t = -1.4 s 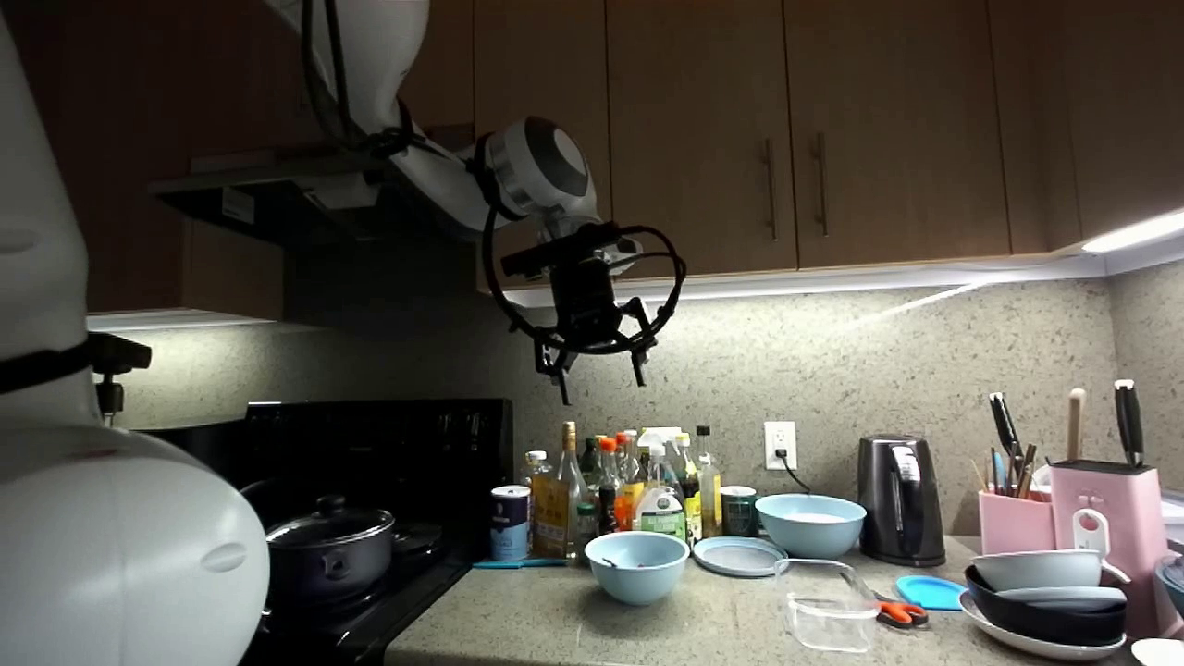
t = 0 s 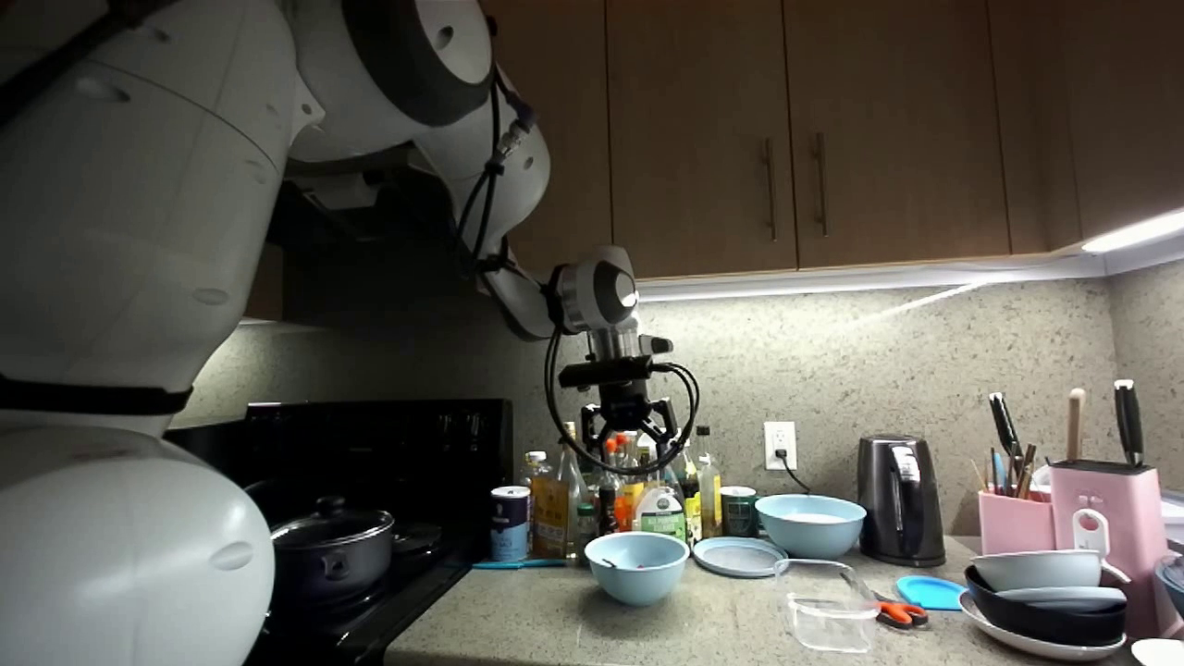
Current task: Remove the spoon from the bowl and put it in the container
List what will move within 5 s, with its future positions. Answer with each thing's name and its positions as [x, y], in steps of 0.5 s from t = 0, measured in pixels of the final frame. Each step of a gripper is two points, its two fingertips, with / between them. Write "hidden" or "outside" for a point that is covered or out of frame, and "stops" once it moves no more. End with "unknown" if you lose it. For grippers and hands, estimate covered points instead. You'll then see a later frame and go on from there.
metal spoon: [623, 572] [623, 572] [623, 572] [623, 572] [623, 572] [623, 572] [627, 572] [643, 580] [652, 568] [644, 549] [642, 549]
small light blue bowl: [636, 566] [636, 566] [636, 566] [636, 566] [636, 566] [636, 566] [640, 566] [650, 564] [661, 560] [658, 555] [650, 558]
gripper: [660, 468]/[608, 471] [660, 474]/[609, 476] [667, 517]/[616, 520] [661, 529]/[610, 532] [618, 563]/[566, 566] [631, 554]/[580, 557] [646, 570]/[595, 572] [632, 581]/[598, 583] [620, 571]/[611, 572] [619, 540]/[615, 540] [617, 517]/[615, 517]

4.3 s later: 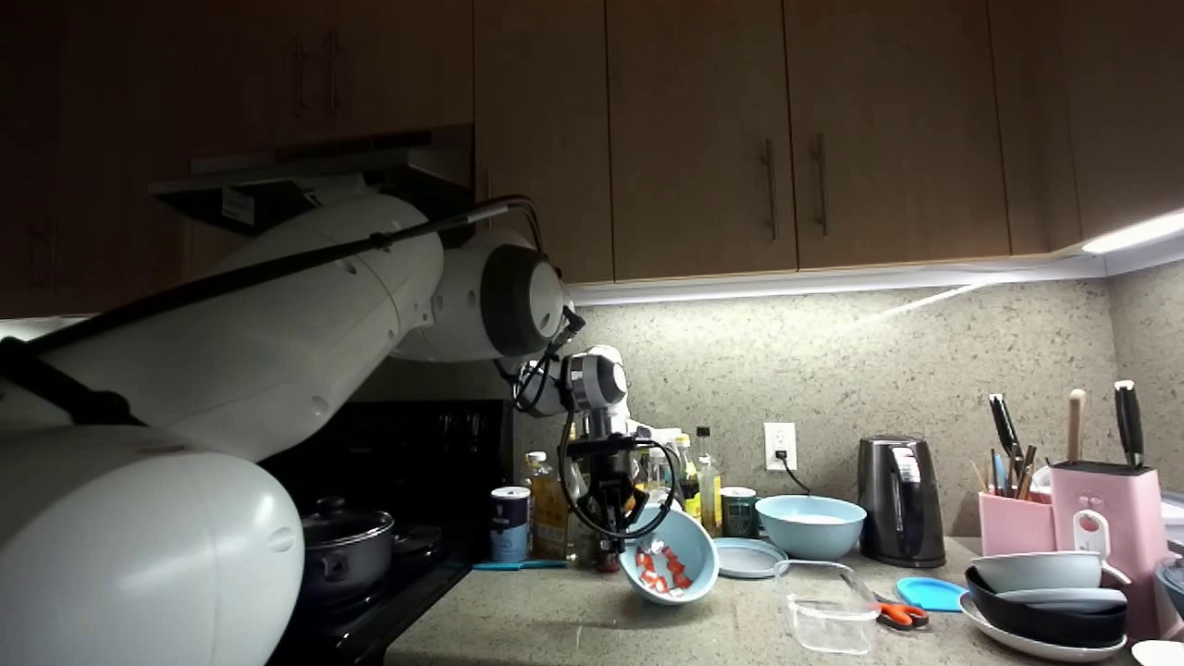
metal spoon: [653, 555] [639, 545] [644, 552] hidden hidden [646, 579] stops
small light blue bowl: [666, 557] [652, 555] [647, 561] [638, 574] [625, 579] stops
gripper: [621, 554]/[615, 554] [616, 526]/[613, 526] [620, 522]/[618, 523] [621, 546]/[619, 546] [627, 558]/[607, 565] [631, 547]/[603, 556] [651, 539]/[606, 553] [690, 540]/[639, 553] [660, 548]/[617, 551] [666, 547]/[625, 550] [676, 554]/[648, 550]

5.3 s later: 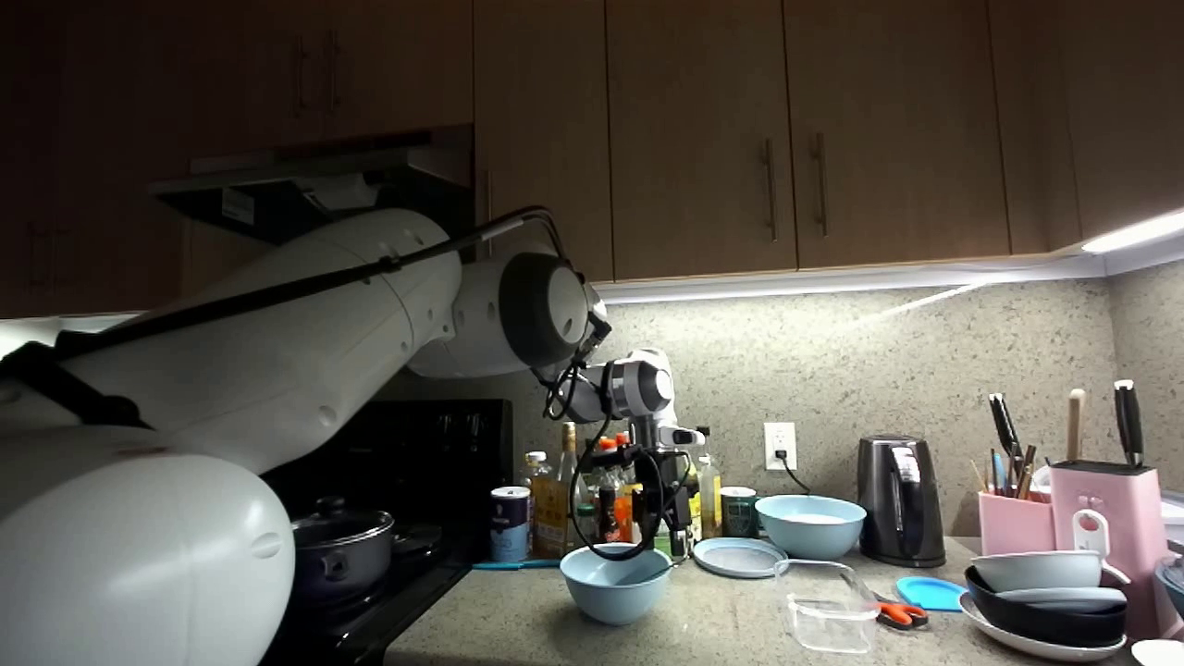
gripper: [677, 556]/[650, 551] [673, 555]/[652, 551] [653, 538]/[642, 535] [632, 550]/[626, 546] [638, 555]/[640, 546] [638, 583]/[657, 567] [656, 569]/[672, 549] [668, 560]/[677, 537] [663, 587]/[671, 567] [675, 587]/[677, 577] [677, 562]/[677, 561]

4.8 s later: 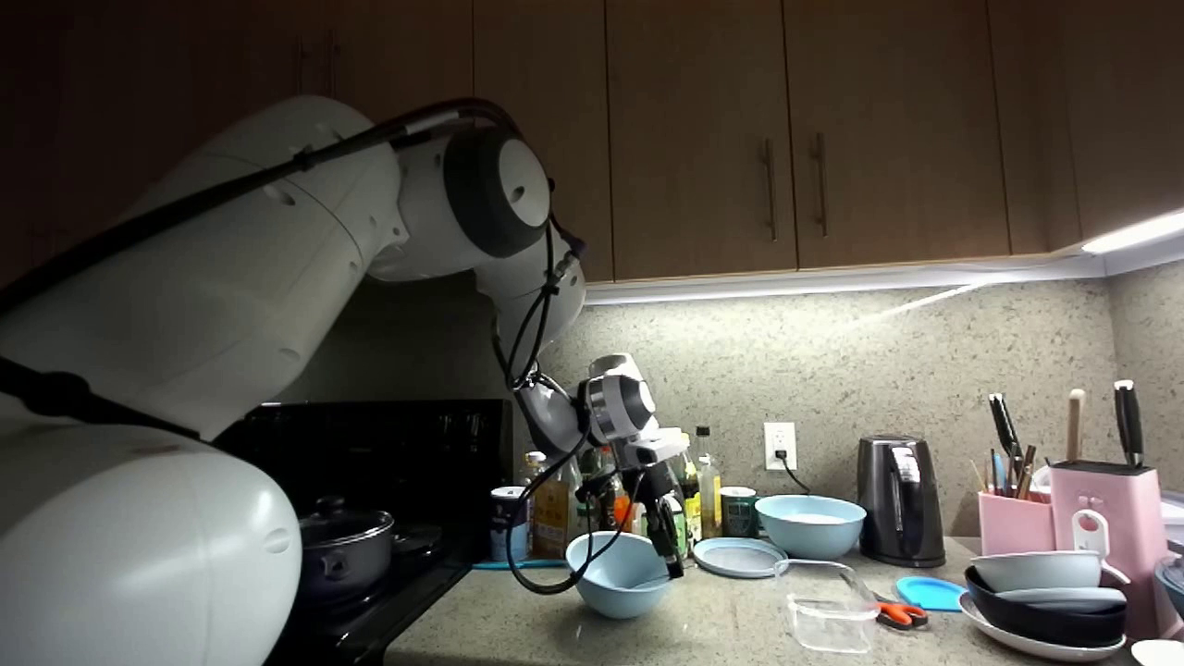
metal spoon: [642, 586] [635, 579] [636, 576] [636, 575] [636, 575] [636, 575] [636, 575] [638, 571] [638, 564] [644, 550] [664, 532]
gripper: [677, 577]/[678, 573] [669, 548]/[669, 547] [669, 548]/[669, 544] [667, 555]/[667, 540] [669, 556]/[670, 535] [673, 571]/[673, 552] [676, 571]/[675, 563] [681, 562]/[681, 558] [687, 549]/[688, 544] [692, 534]/[695, 528] [703, 521]/[706, 516]

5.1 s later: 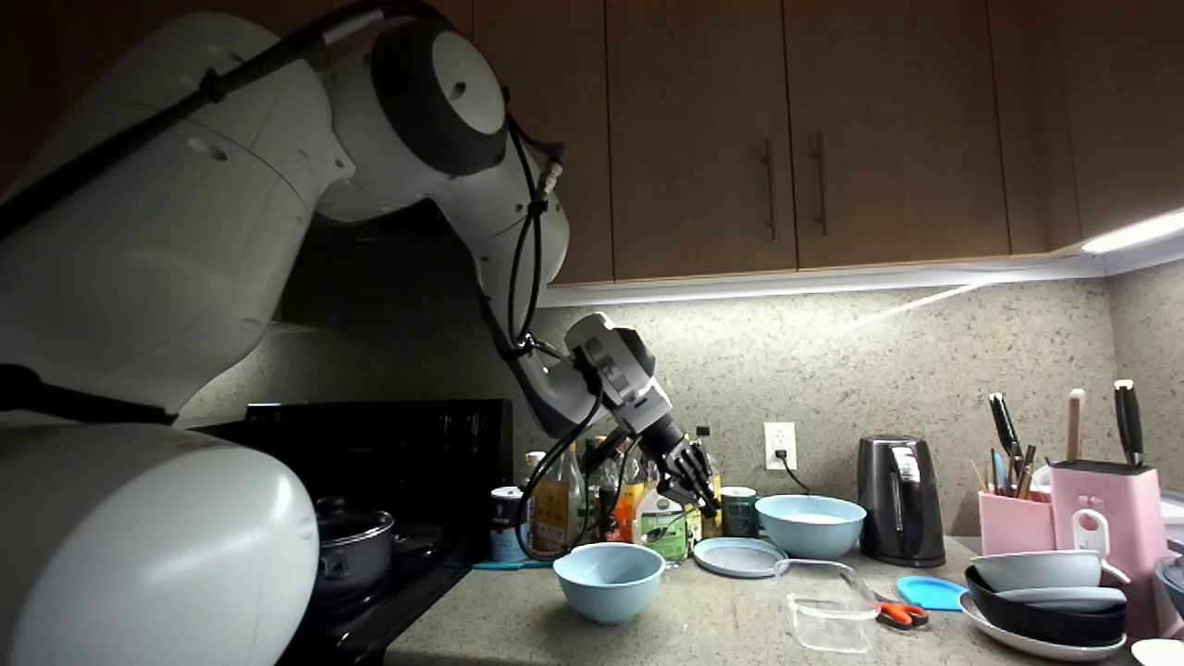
metal spoon: [675, 525] [694, 548] [692, 551] [747, 529] [781, 522] [791, 525] [814, 539] [823, 564] [835, 580] [841, 590] [840, 596]
gripper: [712, 516]/[715, 510] [729, 541]/[736, 535] [727, 545]/[734, 538] [790, 518]/[796, 512] [816, 528]/[823, 522] [819, 532]/[827, 527] [846, 551]/[856, 547] [836, 569]/[847, 567] [848, 589]/[859, 587] [859, 599]/[870, 598] [850, 589]/[884, 586]

